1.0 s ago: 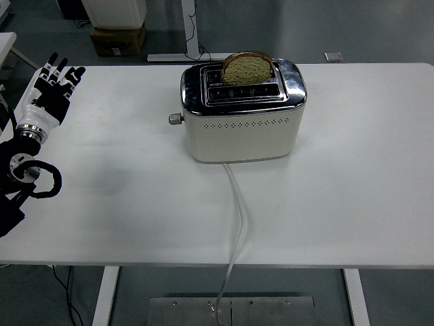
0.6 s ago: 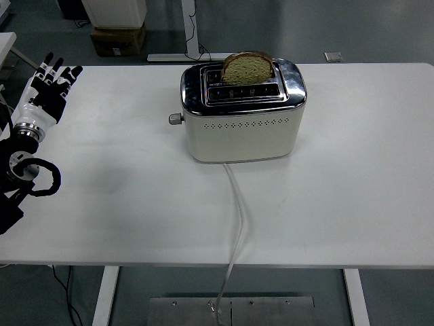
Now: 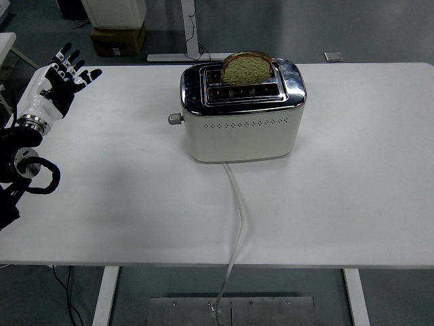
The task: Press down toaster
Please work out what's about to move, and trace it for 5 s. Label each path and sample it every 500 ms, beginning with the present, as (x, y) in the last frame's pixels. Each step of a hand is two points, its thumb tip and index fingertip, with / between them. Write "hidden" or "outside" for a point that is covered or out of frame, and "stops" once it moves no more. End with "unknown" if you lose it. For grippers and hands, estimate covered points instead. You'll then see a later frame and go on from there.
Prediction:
black and white robot hand: (101, 71)/(79, 51) (117, 99)/(95, 55) (131, 140)/(126, 82) (146, 159)/(151, 101) (157, 165)/(166, 106) (158, 170)/(169, 112) (157, 171)/(170, 113) (158, 171)/(172, 112) (160, 174)/(175, 115) (162, 177)/(177, 119) (163, 180)/(178, 122)

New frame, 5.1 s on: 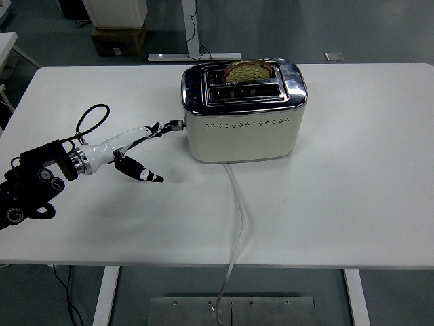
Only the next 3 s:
bread slice: (248, 80) (247, 84) (247, 85) (246, 71) stops
silver toaster lever: (177, 126) (178, 130) (179, 132) (176, 118) stops
black and white robot hand: (163, 180)/(178, 122) (164, 183)/(177, 126) (162, 185)/(174, 129) (159, 187)/(168, 132) (155, 153)/(154, 98) (131, 108)/(112, 58) (124, 86)/(93, 51)

